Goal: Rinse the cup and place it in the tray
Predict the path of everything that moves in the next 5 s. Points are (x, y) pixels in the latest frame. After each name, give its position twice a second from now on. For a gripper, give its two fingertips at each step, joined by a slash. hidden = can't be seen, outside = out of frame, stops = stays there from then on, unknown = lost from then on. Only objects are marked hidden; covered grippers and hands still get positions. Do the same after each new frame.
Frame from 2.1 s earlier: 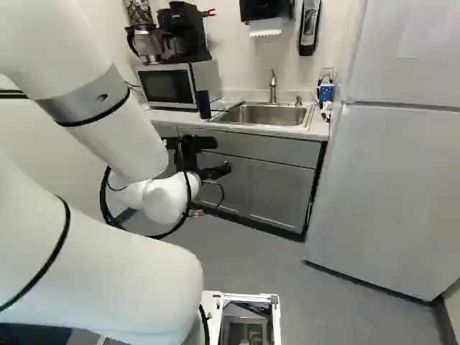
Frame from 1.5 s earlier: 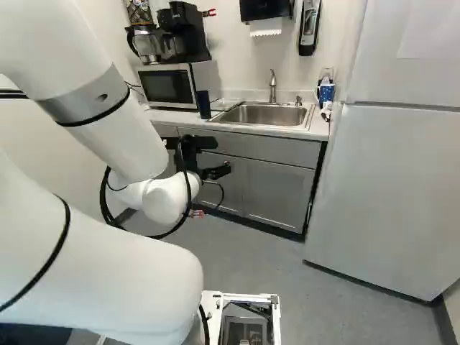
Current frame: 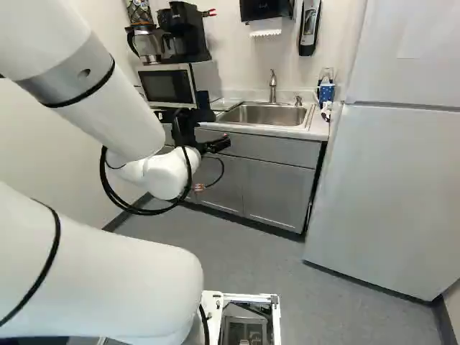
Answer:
black robot gripper: (189, 132)/(226, 135) (188, 123)/(226, 125) (188, 115)/(226, 117) (188, 108)/(226, 110) (188, 101)/(226, 103) (187, 94)/(226, 96) (187, 87)/(226, 89) (186, 80)/(226, 82) (185, 74)/(226, 75) (184, 68)/(226, 69) (184, 62)/(225, 62)

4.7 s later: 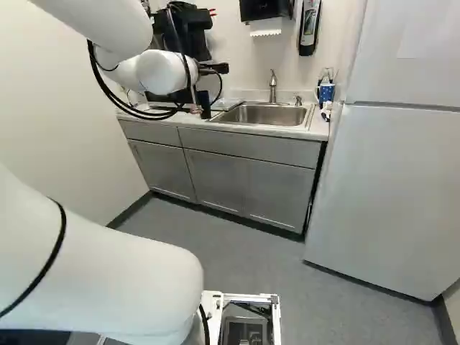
metal faucet handle: (273, 73) (273, 73) (273, 73) (273, 73) (273, 73) (272, 73) (271, 73) (267, 74) (263, 75) (259, 76) (259, 77)
black robot gripper: (184, 65)/(226, 66) (183, 59)/(225, 60) (183, 56)/(225, 56) (183, 52)/(224, 52) stops

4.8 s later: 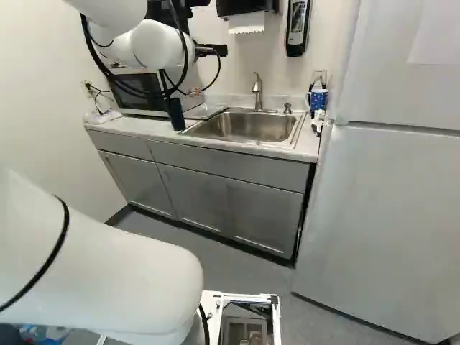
metal faucet handle: (257, 77) (261, 77) (264, 78) stops
black robot gripper: (183, 50)/(224, 50) (183, 51)/(224, 51) (183, 51)/(224, 51) (183, 51)/(224, 51) (183, 51)/(224, 51) (188, 51)/(228, 51) (193, 52)/(233, 52) (201, 54)/(240, 54) (210, 63)/(248, 63) (222, 73)/(256, 72) (231, 80)/(263, 78)

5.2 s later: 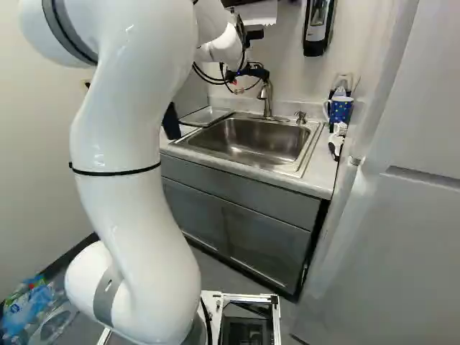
black robot gripper: (234, 82)/(265, 80) (236, 79)/(266, 78) (237, 77)/(267, 77) (237, 74)/(267, 74) (238, 72)/(268, 73) (239, 73)/(270, 73) (242, 74)/(274, 74) (244, 76)/(278, 76) (244, 81)/(279, 81) (242, 90)/(278, 91) (240, 100)/(278, 102)

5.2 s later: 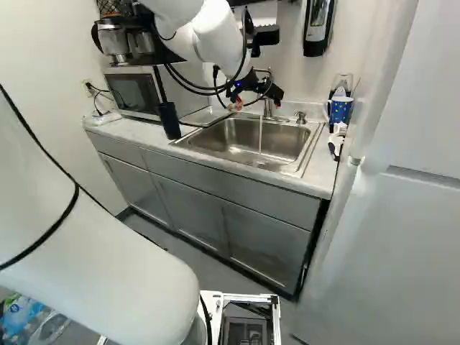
black robot gripper: (239, 104)/(277, 106) (238, 113)/(275, 117) (235, 117)/(273, 120) (224, 117)/(261, 119) (211, 118)/(248, 119) (198, 119)/(234, 118) (185, 120)/(222, 118) (172, 120)/(210, 117) (160, 121)/(198, 117) (153, 121)/(189, 117) (149, 120)/(183, 116)

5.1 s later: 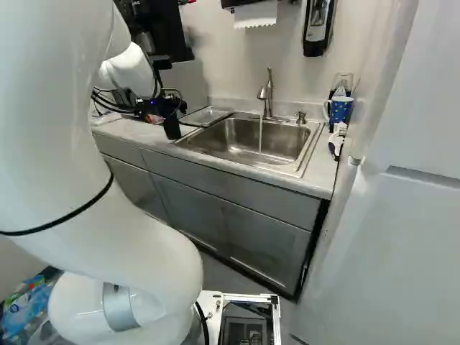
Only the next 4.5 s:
black robot gripper: (149, 119)/(183, 115) (151, 117)/(183, 112) (153, 114)/(184, 110) (153, 113)/(183, 109) (154, 111)/(183, 107) (154, 111)/(183, 107) (155, 113)/(183, 109) (156, 115)/(183, 110) (157, 116)/(183, 112) (160, 117)/(181, 114)

